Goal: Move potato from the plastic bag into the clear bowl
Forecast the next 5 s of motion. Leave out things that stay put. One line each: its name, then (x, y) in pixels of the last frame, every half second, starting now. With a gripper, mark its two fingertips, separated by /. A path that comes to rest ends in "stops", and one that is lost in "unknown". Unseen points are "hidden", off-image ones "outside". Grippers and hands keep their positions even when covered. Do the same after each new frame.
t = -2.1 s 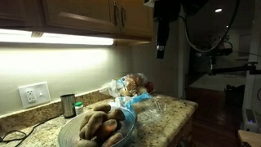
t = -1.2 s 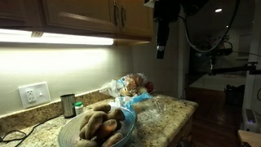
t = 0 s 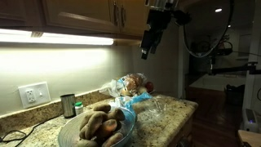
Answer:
gripper: (152, 53)/(144, 58) (154, 59)/(146, 64) (154, 63)/(144, 68) (155, 67)/(145, 73) (156, 76)/(147, 83) (154, 83)/(145, 90) (152, 85)/(143, 91) (152, 87)/(144, 94) (153, 95)/(144, 102) (151, 100)/(143, 107) (151, 101)/(142, 109)

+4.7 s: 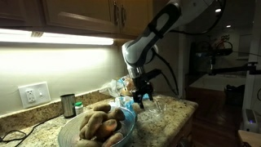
gripper: (151, 101)/(143, 108) (150, 101)/(142, 109) (150, 103)/(142, 110) (148, 105)/(141, 112) (148, 107)/(141, 113) (148, 107)/(141, 113) (148, 107)/(141, 113) (147, 107)/(140, 114) (143, 107)/(136, 113) (141, 109)/(137, 113) (139, 111)/(138, 112)

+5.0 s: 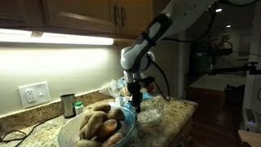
brown potato: (137, 109) (137, 109) (137, 109) (137, 109) (137, 109) (136, 110) (135, 111) (134, 114) stops
gripper: (139, 111)/(138, 112) (137, 112)/(137, 112) (136, 112)/(135, 112) (133, 112)/(133, 112) (132, 111)/(132, 112) (133, 113)/(132, 113) (133, 112)/(132, 112) (135, 111)/(131, 114) (136, 108)/(129, 113) stops

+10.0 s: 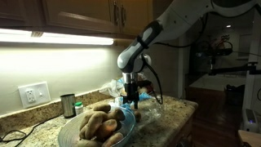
brown potato: (136, 116) (136, 116) (137, 116) (136, 115) (135, 109) (134, 106) (131, 102) (126, 100) (120, 98) (114, 95) (109, 92)
gripper: (136, 109)/(129, 114) (138, 111)/(131, 116) (138, 112)/(133, 116) (138, 113)/(133, 116) (136, 109)/(132, 112) (134, 103)/(129, 106) (132, 100)/(128, 104) (127, 97)/(124, 102) (120, 94)/(117, 99) (113, 92)/(110, 97) (109, 88)/(107, 92)

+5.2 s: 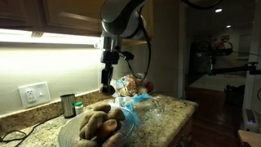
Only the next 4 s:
brown potato: (107, 90) (104, 99) (104, 103) (105, 106) (106, 107) (107, 108) (107, 108) (121, 122) (124, 126)
gripper: (107, 88)/(105, 92) (104, 96)/(102, 101) (103, 101)/(101, 106) (105, 104)/(103, 110) (105, 104)/(104, 110) (106, 103)/(105, 112) (106, 103)/(105, 111) (107, 105)/(106, 113) (108, 106)/(107, 115)

